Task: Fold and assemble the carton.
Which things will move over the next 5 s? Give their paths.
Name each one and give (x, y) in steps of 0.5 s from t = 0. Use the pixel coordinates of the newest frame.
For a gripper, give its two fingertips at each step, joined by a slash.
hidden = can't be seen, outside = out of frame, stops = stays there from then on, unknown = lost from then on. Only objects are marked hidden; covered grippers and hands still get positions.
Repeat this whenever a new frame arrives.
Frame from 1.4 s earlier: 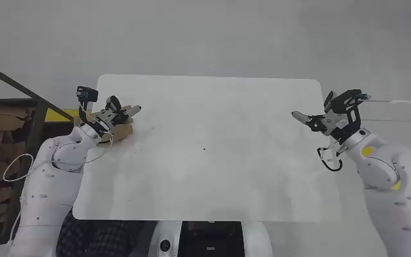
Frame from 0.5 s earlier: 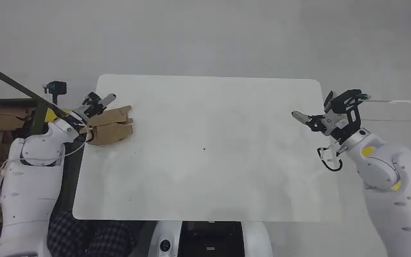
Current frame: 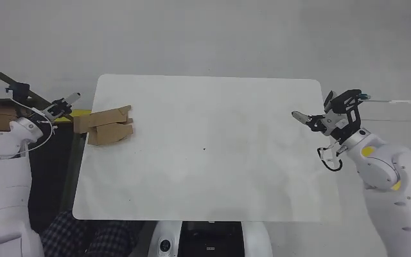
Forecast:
brown cardboard carton: (108, 125) (108, 125) (108, 125) (108, 125) (116, 115) (124, 104) (143, 92) (177, 92) (202, 102) (209, 109) (209, 109)
robot's left gripper: (67, 104)/(79, 94) (50, 120)/(68, 103) (61, 129)/(80, 113) (77, 124)/(84, 116) (79, 107)/(79, 107) (87, 90)/(87, 89) (122, 73)/(122, 72) (158, 65)/(158, 65) (190, 74)/(190, 74) (196, 81)/(196, 81) (196, 81)/(196, 81)

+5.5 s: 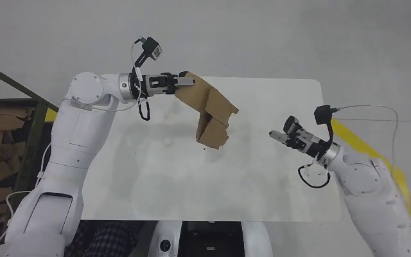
brown cardboard carton: (209, 109) (209, 109) (209, 109) (212, 112) (210, 115) (206, 117) (207, 119) (209, 120) (228, 106) (229, 98) (225, 94)
robot's left gripper: (196, 81)/(196, 81) (196, 81)/(196, 81) (196, 81)/(196, 81) (200, 85)/(200, 85) (194, 84)/(194, 84) (185, 86)/(185, 85) (186, 87)/(186, 87) (188, 89)/(188, 89) (179, 93)/(176, 79) (200, 107)/(199, 90) (210, 108)/(210, 94)
robot's right gripper: (270, 134)/(283, 121) (238, 138)/(243, 135) (230, 128)/(233, 132) (224, 128)/(223, 137) (234, 116)/(226, 126) (245, 111)/(230, 121) (238, 114)/(226, 121) (227, 118)/(227, 118) (244, 105)/(244, 105) (245, 97)/(245, 97) (239, 95)/(239, 95)

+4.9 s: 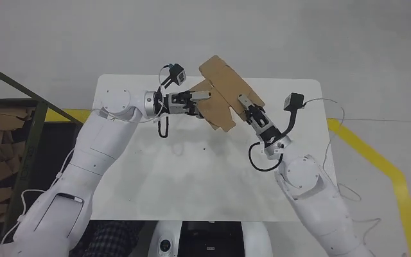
brown cardboard carton: (225, 94) (225, 92) (209, 94) (209, 114) (210, 127) (211, 139) (215, 138) (224, 118) (228, 108) (231, 107) (225, 109)
robot's left gripper: (209, 110)/(209, 94) (214, 101)/(214, 101) (200, 102)/(200, 102) (198, 119)/(198, 119) (202, 147)/(202, 147) (199, 152)/(199, 152) (193, 126)/(195, 123) (194, 112)/(195, 96) (197, 110)/(200, 95) (205, 105)/(206, 99) (203, 98)/(203, 97)
robot's right gripper: (240, 95)/(240, 95) (239, 96)/(239, 96) (242, 108)/(240, 110) (244, 129)/(236, 130) (240, 138)/(231, 137) (228, 142)/(225, 141) (235, 125)/(235, 125) (243, 112)/(243, 112) (241, 110)/(241, 111) (243, 111)/(243, 111) (252, 103)/(252, 109)

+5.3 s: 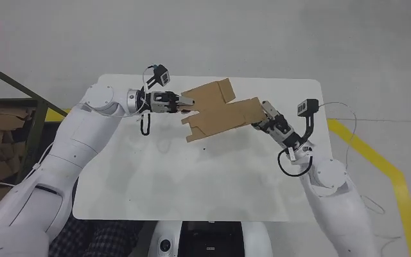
brown cardboard carton: (220, 111) (215, 127) (215, 132) (215, 135) (216, 135) (217, 133) (215, 132) (216, 131) (214, 131) (211, 131) (208, 129)
robot's left gripper: (195, 103)/(195, 102) (194, 115)/(194, 115) (196, 120)/(196, 120) (196, 123)/(196, 123) (197, 123)/(197, 123) (191, 122)/(189, 109) (189, 119)/(186, 104) (188, 116)/(182, 102) (193, 115)/(190, 101) (195, 114)/(194, 104) (198, 112)/(198, 112)
robot's right gripper: (265, 103)/(254, 115) (256, 131)/(243, 134) (250, 144)/(239, 142) (237, 147)/(234, 146) (234, 149)/(234, 149) (236, 147)/(236, 147) (232, 148)/(232, 148) (232, 145)/(232, 145) stops

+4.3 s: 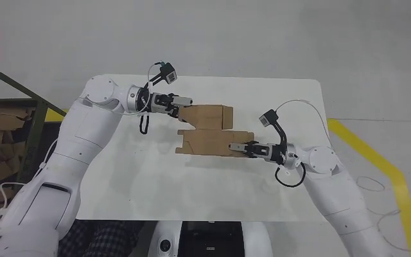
brown cardboard carton: (213, 132) (210, 130) (207, 128) (204, 127) (206, 131) (206, 134) (207, 137) (212, 141) (215, 144) stops
robot's left gripper: (193, 115)/(191, 102) (198, 112)/(198, 110) (198, 110)/(198, 110) (197, 115)/(197, 115) (200, 121)/(200, 121) (200, 123)/(200, 123) (203, 127)/(203, 127) (205, 131)/(205, 131) (206, 133)/(206, 133) (201, 131)/(199, 124) (202, 130)/(195, 123)
robot's right gripper: (229, 146)/(229, 146) (229, 145)/(229, 145) (238, 138)/(237, 139) (251, 129)/(246, 129) (232, 131)/(226, 131) (231, 130)/(226, 130) (224, 135)/(220, 135) (220, 136)/(217, 136) (220, 139)/(220, 139) (219, 139)/(219, 139) (215, 140)/(215, 140)

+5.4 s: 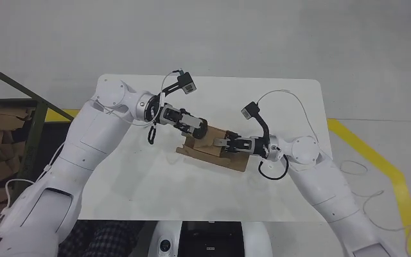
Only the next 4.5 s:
brown cardboard carton: (213, 148) (216, 148) (217, 145) (214, 147) (211, 149) (218, 141) (226, 134) (227, 134) (225, 137) (223, 140)
robot's left gripper: (207, 131)/(201, 124) (211, 130)/(209, 126) (199, 120)/(193, 112) (198, 120)/(195, 112) (203, 122)/(199, 115) (199, 122)/(196, 115) (199, 128)/(196, 121) (204, 133)/(202, 127) (193, 122)/(189, 113) (192, 123)/(193, 115)
robot's right gripper: (211, 141)/(211, 141) (212, 141)/(212, 141) (220, 137)/(220, 137) (215, 143)/(215, 143) (206, 151)/(206, 151) (216, 139)/(216, 139) (225, 128)/(225, 128) (222, 128)/(222, 128) (226, 132)/(225, 132) (225, 140)/(225, 140)

